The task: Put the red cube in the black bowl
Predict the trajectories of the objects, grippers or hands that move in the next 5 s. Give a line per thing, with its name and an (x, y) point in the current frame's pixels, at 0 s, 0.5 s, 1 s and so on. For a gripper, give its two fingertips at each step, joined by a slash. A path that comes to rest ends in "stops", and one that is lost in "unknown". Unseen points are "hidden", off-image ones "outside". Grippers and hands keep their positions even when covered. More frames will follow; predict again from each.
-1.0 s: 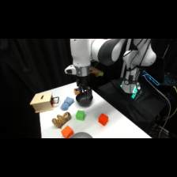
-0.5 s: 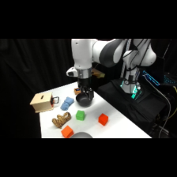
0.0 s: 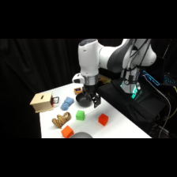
red cube: (103, 119) (103, 119) (103, 119) (103, 119) (103, 119) (103, 119) (103, 119) (103, 119) (103, 117) (104, 113) (101, 106)
black robot gripper: (86, 99)/(95, 108) (92, 107)/(102, 114) (97, 112)/(107, 120) (98, 114)/(108, 122) (97, 113)/(107, 121) (98, 115)/(107, 123) (99, 116)/(107, 122) (100, 116)/(107, 122) (101, 115)/(107, 119) (101, 111)/(108, 115) (99, 104)/(105, 109)

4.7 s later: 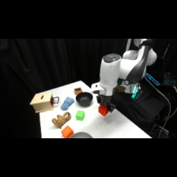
red cube: (103, 110) (100, 103) (93, 96) (86, 90) (84, 90) (84, 93) (84, 96) (83, 99) stops
black robot gripper: (101, 107)/(107, 112) (97, 101)/(103, 105) (91, 94)/(96, 98) (85, 88)/(89, 92) (84, 88)/(86, 91) (84, 92)/(86, 95) (83, 94)/(85, 97) (83, 94)/(85, 99) (82, 93)/(83, 98) (81, 88)/(83, 93) (81, 83)/(82, 87)

